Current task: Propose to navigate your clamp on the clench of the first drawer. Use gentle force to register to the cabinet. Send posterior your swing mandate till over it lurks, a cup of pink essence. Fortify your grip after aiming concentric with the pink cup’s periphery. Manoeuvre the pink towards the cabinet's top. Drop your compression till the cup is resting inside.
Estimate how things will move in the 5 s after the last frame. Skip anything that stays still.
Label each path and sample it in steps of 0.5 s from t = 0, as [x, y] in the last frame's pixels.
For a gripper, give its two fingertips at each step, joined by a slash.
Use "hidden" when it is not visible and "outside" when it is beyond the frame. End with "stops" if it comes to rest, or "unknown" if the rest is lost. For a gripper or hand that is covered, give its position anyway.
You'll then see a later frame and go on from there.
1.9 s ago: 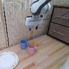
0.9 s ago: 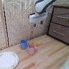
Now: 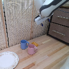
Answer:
gripper: [48, 22]/[43, 25] [52, 20]/[46, 24] [54, 19]/[49, 24] [54, 18]/[49, 24] [55, 18]/[52, 24] [59, 17]/[56, 23] [64, 14]/[61, 20] [67, 13]/[64, 20] [66, 15]/[64, 21] [65, 16]/[64, 22] [65, 17]/[65, 19]

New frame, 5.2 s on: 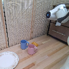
brown fabric drawer with metal handle: [62, 17] [61, 18] [60, 19] [59, 19] [58, 20] stops
gripper: [65, 17]/[64, 18] [62, 18]/[61, 19] [58, 20]/[58, 21] [57, 21]/[56, 22] [56, 18]/[54, 22] [53, 18]/[51, 25] [50, 22]/[47, 28] [48, 26]/[44, 31] [45, 29]/[41, 33] [43, 33]/[38, 36] [39, 36]/[34, 39]

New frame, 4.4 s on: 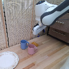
pink mug: [32, 49] [32, 49] [32, 49] [32, 49] [32, 50] [31, 50] [32, 49] [32, 49] [33, 44] [32, 36] [32, 27]
gripper: [43, 32]/[39, 35] [40, 36]/[35, 38] [37, 38]/[32, 40] [36, 40]/[31, 42] [37, 42]/[32, 44] [36, 45]/[31, 47] [36, 46]/[33, 48] [35, 47]/[34, 47] [35, 43]/[35, 43] [35, 34]/[35, 34] [35, 26]/[35, 26]

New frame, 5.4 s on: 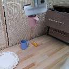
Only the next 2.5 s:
pink mug: [33, 21] [37, 9] [44, 1] [52, 0] [57, 2] [60, 6]
gripper: [37, 20]/[36, 20] [41, 9]/[41, 9] [48, 1]/[48, 1] outside outside/[62, 0] [65, 6]/[64, 6]

